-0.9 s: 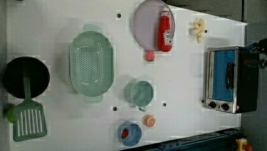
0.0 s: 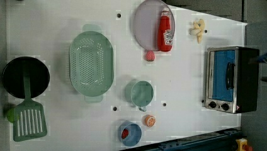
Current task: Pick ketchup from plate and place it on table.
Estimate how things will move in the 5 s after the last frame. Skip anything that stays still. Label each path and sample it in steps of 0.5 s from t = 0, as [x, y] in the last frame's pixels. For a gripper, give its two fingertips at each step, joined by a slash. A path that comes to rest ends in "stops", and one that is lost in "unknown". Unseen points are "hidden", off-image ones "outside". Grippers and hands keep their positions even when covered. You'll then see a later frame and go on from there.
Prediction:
red ketchup bottle: [165, 32] [165, 32] [165, 32] [165, 32] [165, 32] [165, 30] [166, 27] [183, 23] [210, 24] [210, 36] [195, 53]
robot gripper: [265, 56]/[249, 62] [213, 50]/[223, 63] [190, 39]/[192, 44] [170, 40]/[171, 38] [159, 39]/[164, 38] [155, 38]/[161, 37] [156, 36]/[160, 35] [173, 32]/[177, 31] [198, 32]/[201, 31] [200, 43]/[203, 42] [189, 57]/[193, 55]

